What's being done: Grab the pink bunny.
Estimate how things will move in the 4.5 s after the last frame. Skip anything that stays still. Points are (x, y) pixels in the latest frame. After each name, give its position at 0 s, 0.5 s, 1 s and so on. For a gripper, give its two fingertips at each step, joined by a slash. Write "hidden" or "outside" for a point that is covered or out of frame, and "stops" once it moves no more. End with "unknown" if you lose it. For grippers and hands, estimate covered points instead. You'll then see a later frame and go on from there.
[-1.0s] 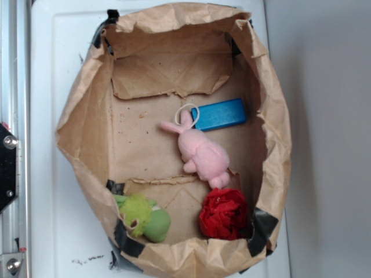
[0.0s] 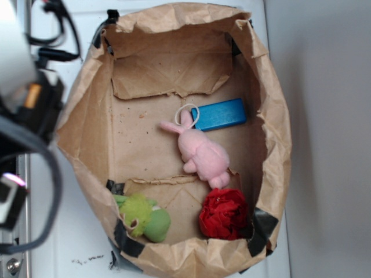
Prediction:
black robot gripper: (48, 119)/(20, 182) (87, 116)/(58, 176) (126, 114)/(96, 169) (161, 115)/(134, 165) (214, 104)/(192, 145) (189, 133)/(167, 173) (210, 139)/(188, 177) (221, 144)/(198, 177) (225, 147)/(202, 175) (224, 148)/(206, 171)

